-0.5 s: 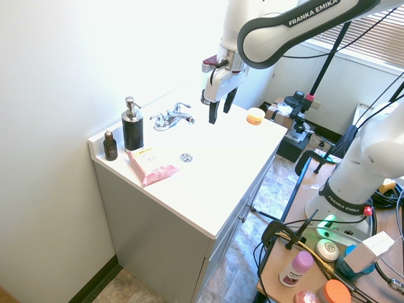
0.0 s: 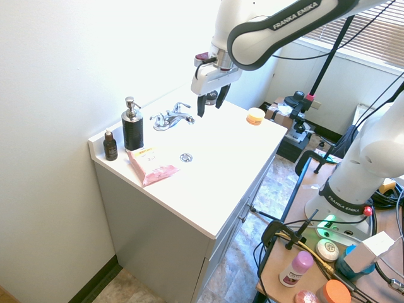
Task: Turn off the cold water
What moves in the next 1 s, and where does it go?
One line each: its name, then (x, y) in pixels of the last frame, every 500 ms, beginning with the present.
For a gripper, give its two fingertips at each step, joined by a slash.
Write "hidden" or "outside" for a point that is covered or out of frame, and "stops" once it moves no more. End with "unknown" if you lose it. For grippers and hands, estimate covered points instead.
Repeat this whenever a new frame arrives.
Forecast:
robot gripper: (201, 116)/(218, 108) (187, 110)/(206, 102) (187, 109)/(206, 101)

